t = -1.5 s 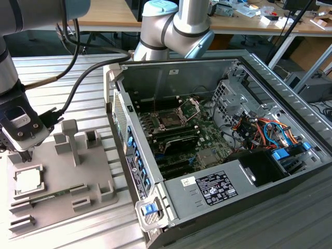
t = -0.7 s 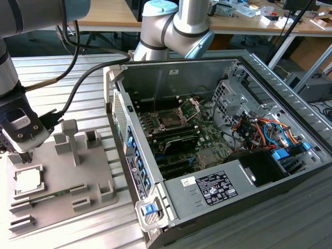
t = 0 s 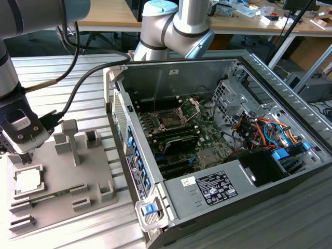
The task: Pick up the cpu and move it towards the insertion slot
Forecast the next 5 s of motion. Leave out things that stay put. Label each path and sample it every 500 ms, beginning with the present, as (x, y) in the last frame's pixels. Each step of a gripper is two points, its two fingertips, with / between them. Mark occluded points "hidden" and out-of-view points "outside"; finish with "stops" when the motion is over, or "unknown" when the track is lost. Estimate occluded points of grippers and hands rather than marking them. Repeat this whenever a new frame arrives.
gripper: (29, 161)/(29, 161) (29, 162)/(29, 162) (30, 162)/(29, 162) (30, 163)/(29, 163) (29, 164)/(28, 164) (28, 165)/(27, 165) (27, 166)/(27, 166) (27, 167)/(27, 167) stops

